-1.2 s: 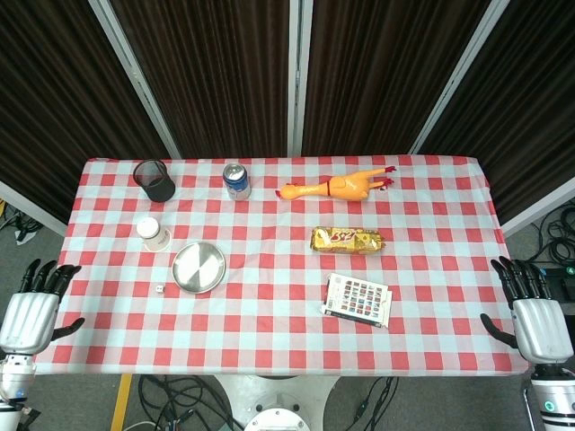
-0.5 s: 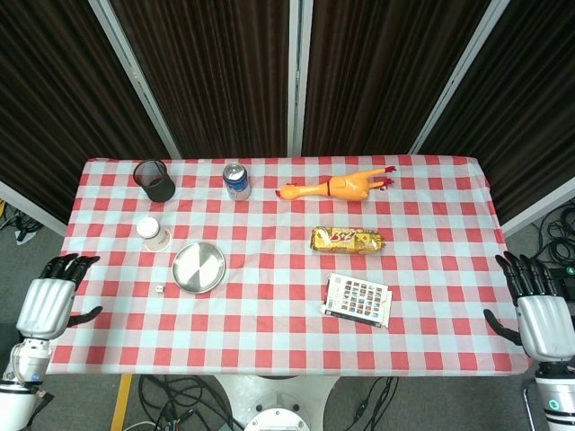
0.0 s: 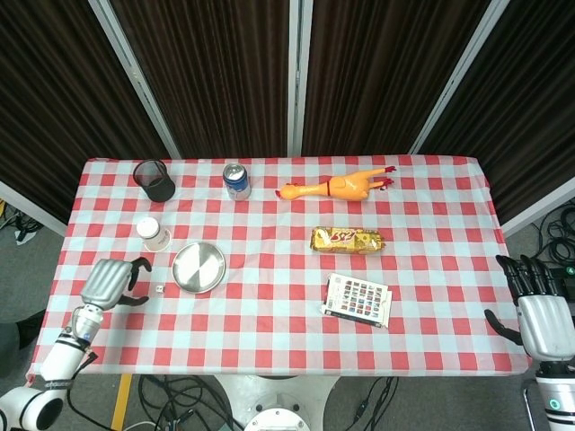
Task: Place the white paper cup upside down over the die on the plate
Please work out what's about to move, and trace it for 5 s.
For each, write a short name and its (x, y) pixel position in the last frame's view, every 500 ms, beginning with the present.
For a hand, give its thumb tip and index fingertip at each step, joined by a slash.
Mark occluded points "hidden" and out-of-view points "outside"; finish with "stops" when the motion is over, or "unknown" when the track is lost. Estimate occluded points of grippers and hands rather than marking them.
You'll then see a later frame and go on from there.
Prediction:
small white die: (160, 289) (160, 289) (159, 287) (188, 270) (196, 266) (196, 266) (196, 266) (196, 266) (196, 266) hidden hidden
white paper cup: (154, 235) (154, 235) (154, 235) (154, 235) (154, 235) (154, 235) (154, 235) (154, 235) (170, 242) (184, 251) (191, 257)
left robot hand: (147, 298)/(150, 269) (161, 295)/(162, 277) (161, 292)/(160, 283) (187, 276)/(188, 264) (191, 272)/(199, 246) (140, 249)/(133, 215) (154, 246)/(142, 214) (160, 241)/(149, 217) (173, 247)/(165, 225) (186, 257)/(180, 234) (193, 264)/(188, 241)

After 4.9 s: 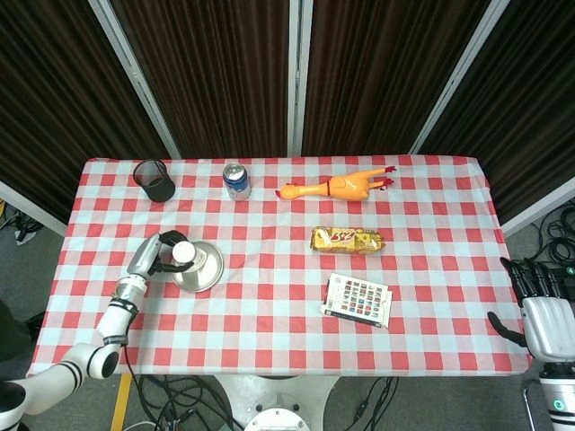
white paper cup: (190, 256) (195, 260) (196, 262) (198, 263) (194, 259) (190, 256) (199, 264) (199, 264) (196, 262) (196, 258) (175, 238)
left robot hand: (192, 263)/(187, 240) (198, 266)/(193, 244) (201, 270)/(197, 246) (203, 271)/(199, 248) (198, 266)/(193, 243) (194, 263)/(188, 240) (206, 276)/(202, 251) (205, 275)/(201, 251) (200, 268)/(196, 246) (201, 265)/(196, 241) (179, 244)/(171, 219)

